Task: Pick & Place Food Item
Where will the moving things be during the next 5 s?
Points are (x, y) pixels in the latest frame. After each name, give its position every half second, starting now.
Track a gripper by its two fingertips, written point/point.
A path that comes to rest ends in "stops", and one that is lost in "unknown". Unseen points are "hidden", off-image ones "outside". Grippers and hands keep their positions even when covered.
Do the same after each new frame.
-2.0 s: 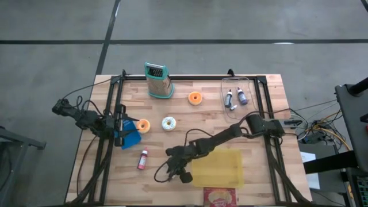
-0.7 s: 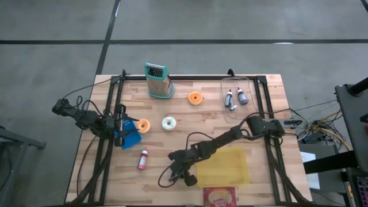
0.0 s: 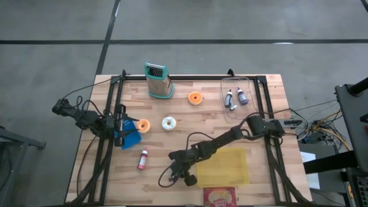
robot's right gripper: (173, 179)/(172, 177) (173, 178)/(172, 176) (172, 172)/(171, 170) (175, 166)/(174, 164) (187, 156)/(186, 153) (193, 134)/(192, 131) (196, 109)/(197, 106) (215, 82)/(217, 80) (233, 87)/(235, 86) (237, 92)/(240, 91) (235, 96)/(237, 96)

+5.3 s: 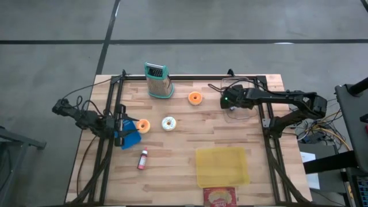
robot's right gripper: (232, 100)/(235, 100) (234, 105)/(237, 105) (236, 107)/(239, 107) (235, 107)/(238, 107) (234, 108)/(237, 107) (233, 107)/(236, 107) (233, 107)/(236, 106) (232, 106)/(235, 106) (232, 106)/(234, 106) stops

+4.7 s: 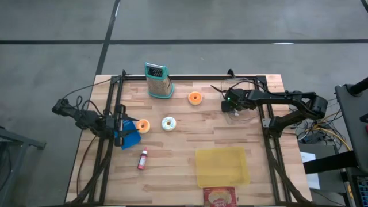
robot's right gripper: (230, 106)/(236, 106) (229, 106)/(237, 106) (229, 106)/(237, 106) (229, 106)/(237, 106) (222, 100)/(230, 99) (210, 88)/(216, 84) (193, 107)/(196, 98) (172, 123)/(174, 114) (173, 126)/(175, 116) (182, 125)/(182, 115) (208, 118)/(209, 107)

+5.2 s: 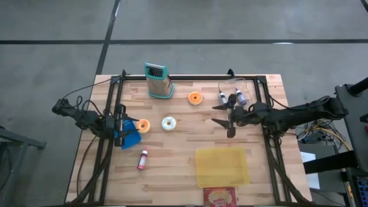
robot's left gripper: (139, 121)/(138, 129) (137, 120)/(137, 128) (140, 120)/(139, 128) (155, 127)/(154, 137) (148, 137)/(148, 144) (144, 138)/(147, 142) (144, 143)/(149, 145) (145, 154)/(151, 155) (144, 158)/(150, 158) (142, 158)/(148, 159) (142, 153)/(148, 155)
robot's right gripper: (211, 119)/(212, 109) (208, 122)/(208, 112) (204, 126)/(205, 116) stops

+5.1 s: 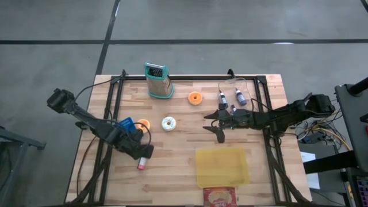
pink bottle with white cap: (143, 159) (143, 159) (146, 159) (147, 157) (147, 156) (146, 156) (147, 150) (154, 138) (162, 128) (170, 132) (170, 133)
robot's left gripper: (142, 153)/(148, 154) (137, 162)/(144, 163) (141, 164)/(147, 165) (142, 159)/(149, 160) (142, 159)/(148, 160) (143, 159)/(148, 160) (145, 155)/(150, 156) (153, 136)/(158, 138) (164, 127)/(167, 133) (170, 130)/(171, 136) (170, 130)/(171, 136)

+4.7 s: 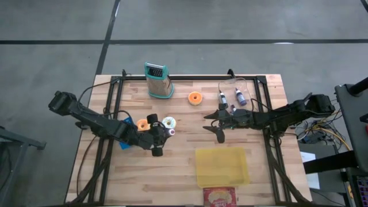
robot's right gripper: (203, 127)/(203, 118) (203, 127)/(203, 118) (203, 127)/(203, 118) (202, 124)/(202, 114) (199, 124)/(199, 114) (177, 125)/(178, 115) (177, 129)/(177, 119) (180, 134)/(179, 124) (177, 135)/(176, 124) (176, 134)/(175, 123) (171, 134)/(170, 124)

